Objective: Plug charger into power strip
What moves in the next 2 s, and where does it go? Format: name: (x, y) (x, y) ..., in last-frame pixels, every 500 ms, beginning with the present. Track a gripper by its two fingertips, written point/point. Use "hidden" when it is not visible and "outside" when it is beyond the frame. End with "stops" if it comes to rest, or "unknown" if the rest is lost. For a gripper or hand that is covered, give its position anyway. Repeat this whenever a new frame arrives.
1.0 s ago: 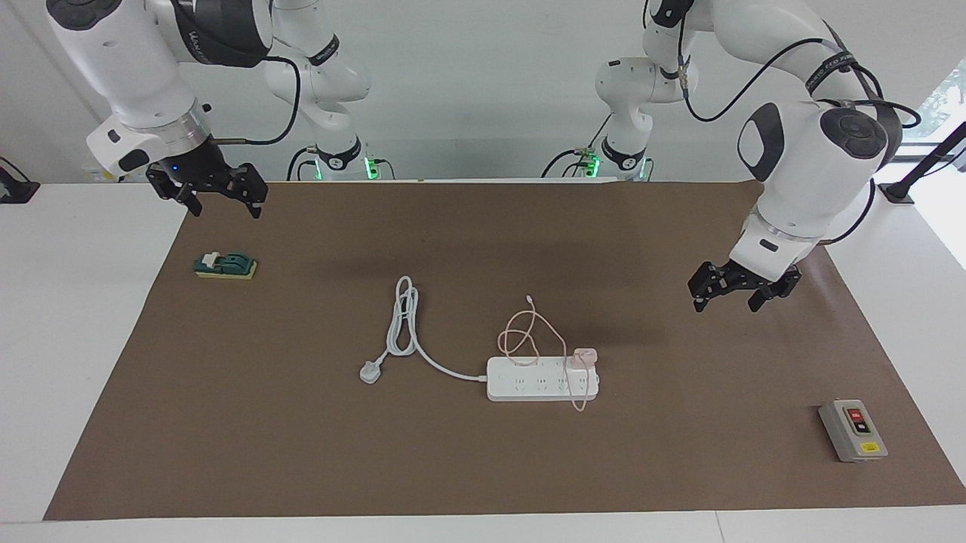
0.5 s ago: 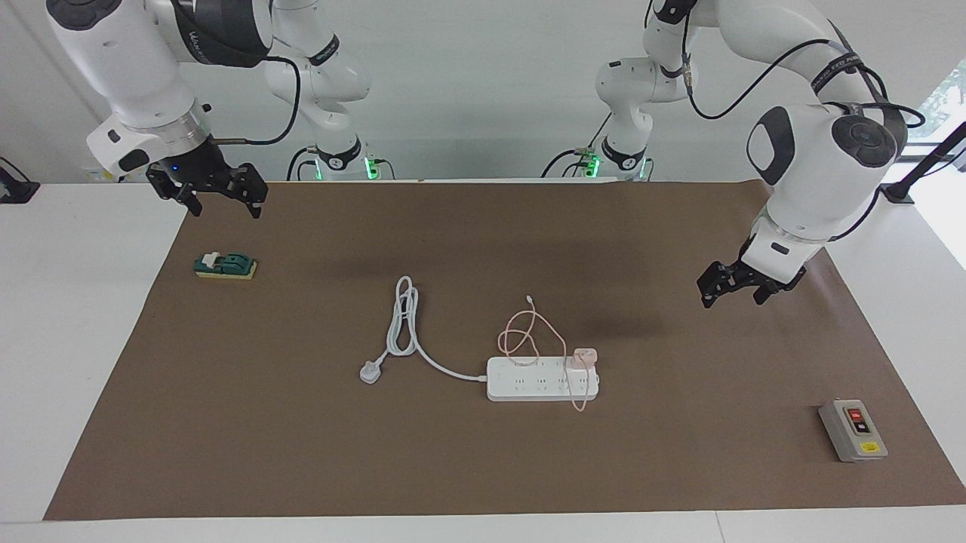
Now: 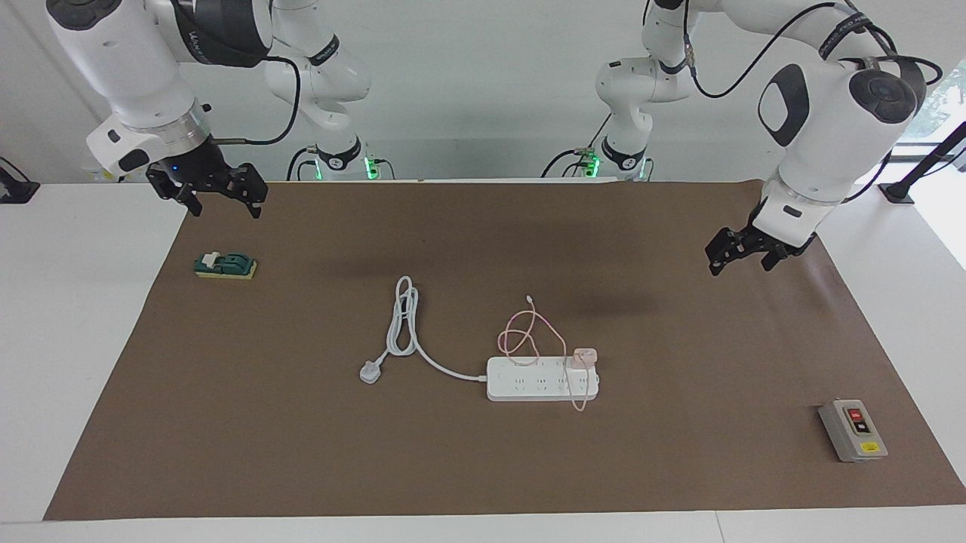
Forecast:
robot's left gripper: (717, 270)/(765, 265) (725, 230)/(774, 224) (720, 228)/(769, 223) (724, 226)/(774, 222) (728, 228)/(778, 224)

